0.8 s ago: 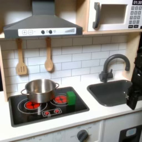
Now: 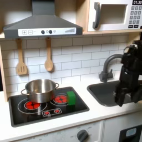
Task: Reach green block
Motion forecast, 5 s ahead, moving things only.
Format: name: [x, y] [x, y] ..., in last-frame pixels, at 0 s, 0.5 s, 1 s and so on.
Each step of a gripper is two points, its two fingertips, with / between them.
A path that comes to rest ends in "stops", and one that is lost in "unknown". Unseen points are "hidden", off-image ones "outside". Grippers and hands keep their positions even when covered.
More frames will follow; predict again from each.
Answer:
gripper: [120, 106]/[133, 102] [104, 101]/[117, 98] [94, 96]/[107, 94] [86, 94]/[98, 91] [78, 91]/[90, 89] [72, 91]/[84, 89] [65, 94]/[77, 92] [66, 95]/[77, 93] [68, 97]/[79, 95] [66, 100]/[78, 97] [66, 102]/[77, 100]

